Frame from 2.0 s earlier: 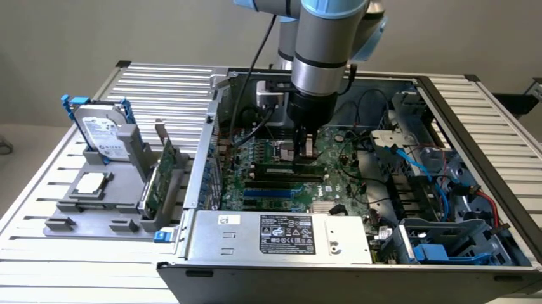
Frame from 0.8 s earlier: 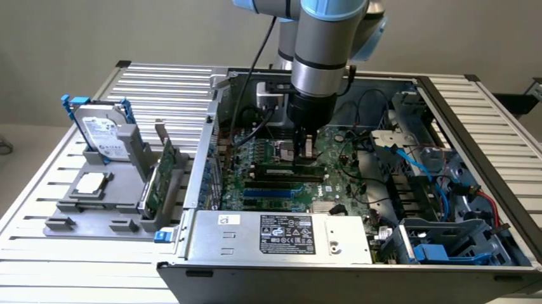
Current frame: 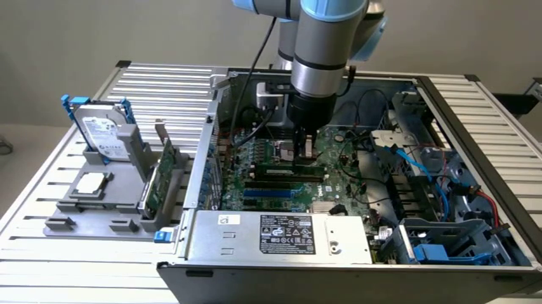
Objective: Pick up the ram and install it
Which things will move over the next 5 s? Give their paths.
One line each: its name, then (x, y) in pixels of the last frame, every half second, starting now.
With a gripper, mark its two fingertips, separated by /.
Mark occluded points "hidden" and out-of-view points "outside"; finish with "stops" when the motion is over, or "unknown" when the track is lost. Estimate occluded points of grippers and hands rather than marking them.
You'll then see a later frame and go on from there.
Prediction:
gripper: (296, 168)/(297, 169) (296, 168)/(297, 169) (296, 168)/(296, 170) (296, 169)/(296, 170) (296, 169)/(296, 170) (296, 169)/(296, 170) (296, 169)/(296, 170) (295, 169)/(296, 171) (294, 166)/(295, 175) (293, 162)/(295, 174) (293, 156)/(295, 169)

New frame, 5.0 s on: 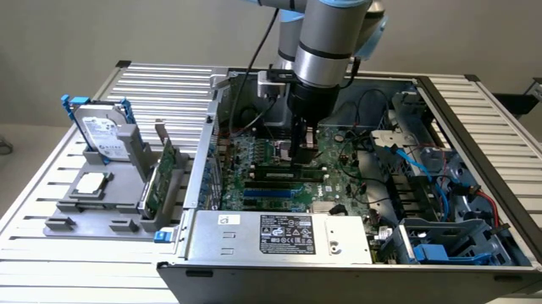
gripper: (293, 156)/(295, 169) (294, 150)/(296, 163) (295, 148)/(297, 159) (296, 152)/(297, 155) (296, 153)/(296, 154) (296, 153)/(296, 154) (296, 153)/(296, 154) (296, 154)/(296, 154) (296, 157)/(296, 157) (295, 162)/(295, 163) (291, 165)/(291, 166)

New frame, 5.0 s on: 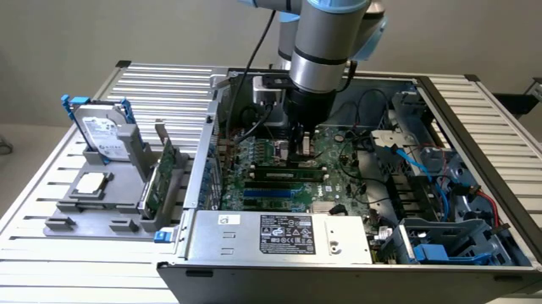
gripper: (291, 165)/(291, 166) (292, 167)/(292, 167) (289, 166)/(289, 167) (284, 166)/(284, 167) (281, 166)/(281, 166) (278, 166)/(278, 166) stops

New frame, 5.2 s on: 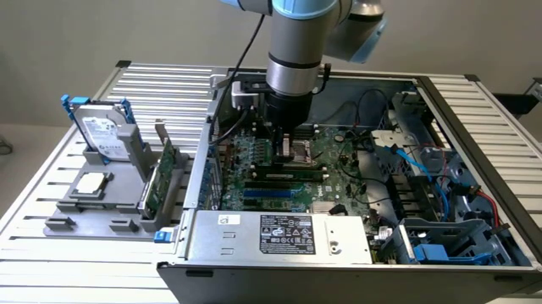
gripper: (276, 166)/(276, 167) (280, 163)/(280, 163) (289, 163)/(290, 163) (299, 163)/(299, 163) (303, 164)/(303, 164) (303, 166)/(303, 166) (303, 169)/(303, 169) (303, 171)/(303, 171) (303, 170)/(303, 170) (304, 164)/(304, 164) (298, 164)/(298, 164)

